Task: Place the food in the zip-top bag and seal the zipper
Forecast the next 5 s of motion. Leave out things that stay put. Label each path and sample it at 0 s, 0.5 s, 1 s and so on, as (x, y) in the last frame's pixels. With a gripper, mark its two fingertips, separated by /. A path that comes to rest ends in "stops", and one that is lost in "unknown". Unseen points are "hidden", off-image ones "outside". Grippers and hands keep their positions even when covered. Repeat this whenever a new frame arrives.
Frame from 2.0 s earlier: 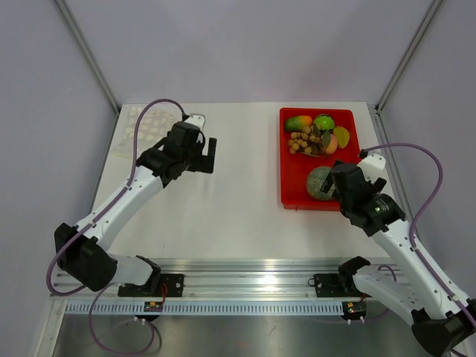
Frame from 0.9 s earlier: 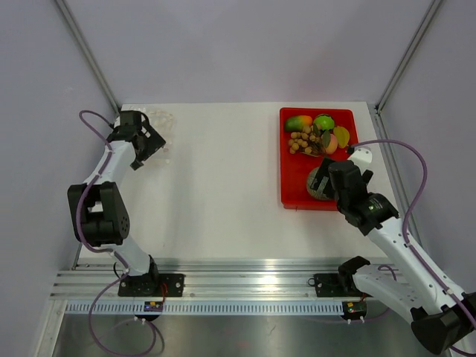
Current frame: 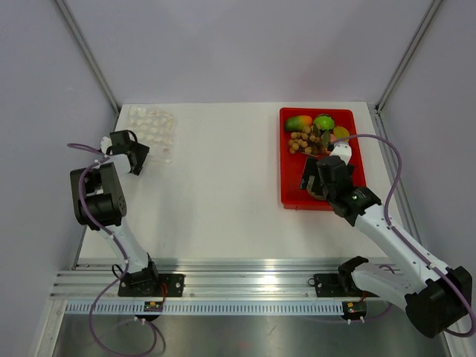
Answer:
clear dotted zip-top bag: (149, 135) (150, 136) (151, 138) (151, 138) (151, 138) (154, 135) (156, 129) (156, 129) (157, 127) (157, 125) (158, 122)
robot's left gripper: (141, 166)/(146, 152) (143, 154)/(146, 146) (143, 164)/(150, 145) (143, 164)/(150, 148) (139, 171)/(146, 153) (142, 156)/(143, 155) (142, 152)/(143, 149) (145, 153)/(150, 139) (147, 150)/(151, 139) (150, 148)/(152, 140) (149, 137)/(149, 137)
robot's right gripper: (305, 178)/(330, 182) (303, 180)/(328, 184) (302, 180)/(327, 184) (298, 183)/(322, 187) (296, 183)/(320, 187) (295, 183)/(320, 187) (293, 182)/(317, 186) stops

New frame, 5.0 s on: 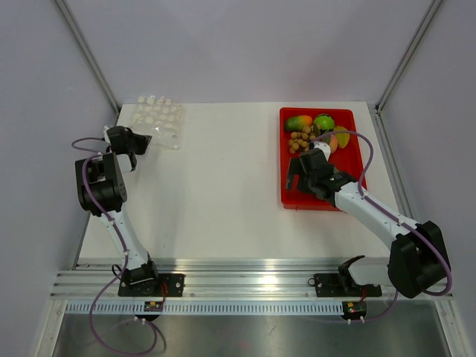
clear dotted zip-top bag: (158, 122) (170, 134) (193, 151) (206, 152) (212, 154) (214, 154) (215, 149) (214, 150) (221, 147) (219, 156) (222, 166)
robot's left gripper: (149, 137)/(149, 137) (169, 125)/(169, 125) (205, 151)/(205, 151) (218, 154)/(218, 154) (223, 155)/(223, 155) (212, 158)/(229, 153) (198, 163)/(216, 160) (207, 164)/(220, 160) (211, 153)/(211, 153) (215, 150)/(215, 150) (220, 165)/(220, 165)
robot's right gripper: (289, 183)/(313, 187) (286, 182)/(310, 184) (269, 170)/(293, 167) (221, 178)/(242, 169) (221, 172)/(238, 167) (228, 166)/(228, 166) (225, 167)/(225, 167) (224, 171)/(224, 171) (240, 163)/(240, 163) (230, 161)/(232, 162) (239, 171)/(240, 171)

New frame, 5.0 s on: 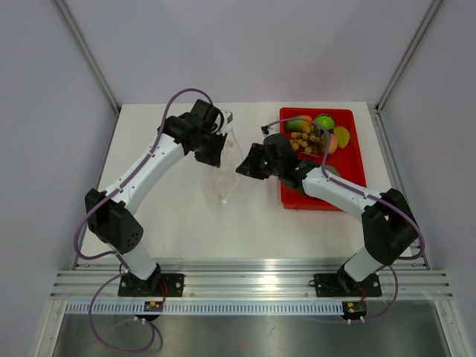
clear dotted zip-top bag: (222, 166) (222, 172) (224, 178) (226, 178) (226, 178) (228, 174) (228, 177) (233, 179) stops
robot's left gripper: (220, 165)/(220, 165) (223, 165)/(223, 165) (221, 177)/(231, 180) (217, 174)/(234, 177) (227, 177)/(240, 179) (228, 175)/(228, 175) (233, 177)/(233, 177) (240, 177)/(240, 177) stops
robot's right gripper: (238, 170)/(241, 171) (244, 179)/(244, 179) (245, 183)/(245, 183) (243, 182)/(243, 182) (242, 180)/(242, 180) (247, 180)/(247, 180) (246, 181)/(257, 184) (273, 162)/(288, 165) (323, 150)/(338, 158) (330, 146)/(343, 154) (327, 132)/(343, 142)

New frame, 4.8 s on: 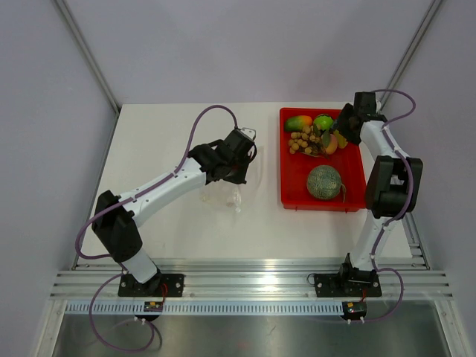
clear dotted zip-top bag: (234, 179) (235, 180) (241, 176) (250, 172) (261, 170) (264, 173) (265, 172) (264, 168) (261, 170) stops
peach: (329, 144) (329, 147) (337, 149) (334, 149) (303, 152) (285, 162) (272, 169) (259, 174) (254, 176) stops
robot's left gripper: (241, 178)/(241, 178) (242, 179)/(242, 179) (244, 179)/(244, 179) (258, 168)/(258, 168) (266, 165)/(266, 165) (272, 168)/(272, 168) (272, 162)/(272, 162) (263, 163)/(263, 163) (258, 165)/(258, 165) stops
robot's right gripper: (333, 131)/(347, 140) (322, 140)/(338, 150) (328, 146)/(343, 155) (338, 142)/(354, 152) (295, 142)/(310, 149) (276, 154)/(291, 161) (278, 156)/(296, 163) (330, 131)/(341, 135) (329, 141)/(347, 147) (329, 138)/(348, 140) (336, 137)/(349, 137)

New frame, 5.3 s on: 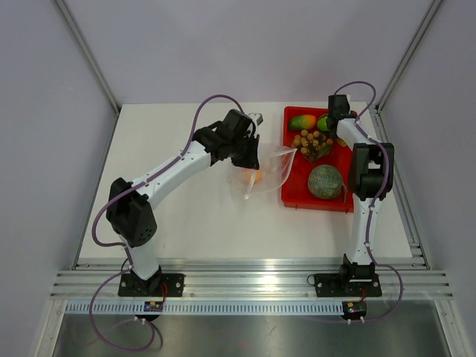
clear dotted zip-top bag: (260, 171) (263, 165) (266, 164) (267, 164) (269, 164) (268, 167) (265, 171) (268, 169) (269, 166) (259, 170) (261, 172)
peach: (253, 176) (256, 172) (259, 171) (260, 168) (260, 171) (261, 177) (251, 178) (256, 177) (260, 177) (243, 178) (249, 181)
yellow starfruit: (343, 137) (345, 137) (335, 145) (297, 158) (281, 164) (276, 159) (268, 174) (271, 174) (269, 172) (258, 173) (261, 171)
small green striped watermelon: (326, 124) (326, 126) (338, 128) hidden (343, 133) stops
robot's left gripper: (258, 167)/(258, 167) (261, 162)/(261, 162) (263, 158)/(263, 158) (266, 159)/(266, 159) (268, 159)/(268, 159) (269, 159)/(270, 159) (268, 160)/(268, 160) (265, 159)/(265, 159) (257, 157)/(257, 157) (253, 154)/(253, 154) (255, 164)/(255, 164)
robot's right gripper: (341, 137)/(347, 136) (345, 136)/(351, 137) (338, 147)/(344, 149) (298, 161)/(304, 162) (282, 168)/(287, 169) (272, 153)/(287, 159) (277, 155)/(282, 156) (285, 174)/(301, 179) (282, 154)/(282, 154) (279, 159)/(279, 159) (277, 168)/(277, 168)

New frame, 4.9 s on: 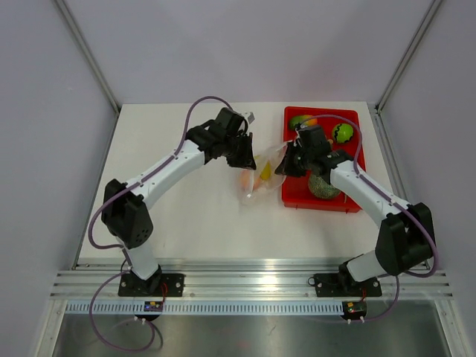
clear dotted zip-top bag: (262, 173) (257, 172) (253, 167) (255, 166) (256, 166) (256, 166) (257, 167) (257, 168) (257, 168) (261, 165) (268, 165)
yellow starfruit: (263, 170) (256, 172) (252, 169) (252, 168) (253, 167) (253, 168) (254, 168) (254, 168) (254, 168) (255, 171) (265, 170)
netted green melon with stem: (325, 182) (325, 182) (325, 182) (322, 178) (310, 169) (306, 165) (306, 165) (305, 167) (305, 172) (329, 168) (320, 143)
robot's left gripper: (256, 167)/(256, 167) (254, 158)/(254, 158) (247, 153)/(247, 153) (247, 154)/(247, 154) (248, 155)/(248, 155) (248, 156)/(248, 156) (248, 158)/(248, 158) (248, 159)/(248, 159) (247, 160)/(247, 160) (261, 152)/(261, 152) (266, 155)/(266, 155)
robot's right gripper: (276, 171)/(276, 171) (273, 166)/(275, 167) (280, 150)/(301, 152) (324, 174)/(342, 188) (299, 169)/(317, 177) (324, 158)/(338, 170) (330, 162)/(332, 179) (329, 164)/(328, 179) (327, 172)/(327, 172) (345, 153)/(345, 153) (338, 123)/(338, 123)

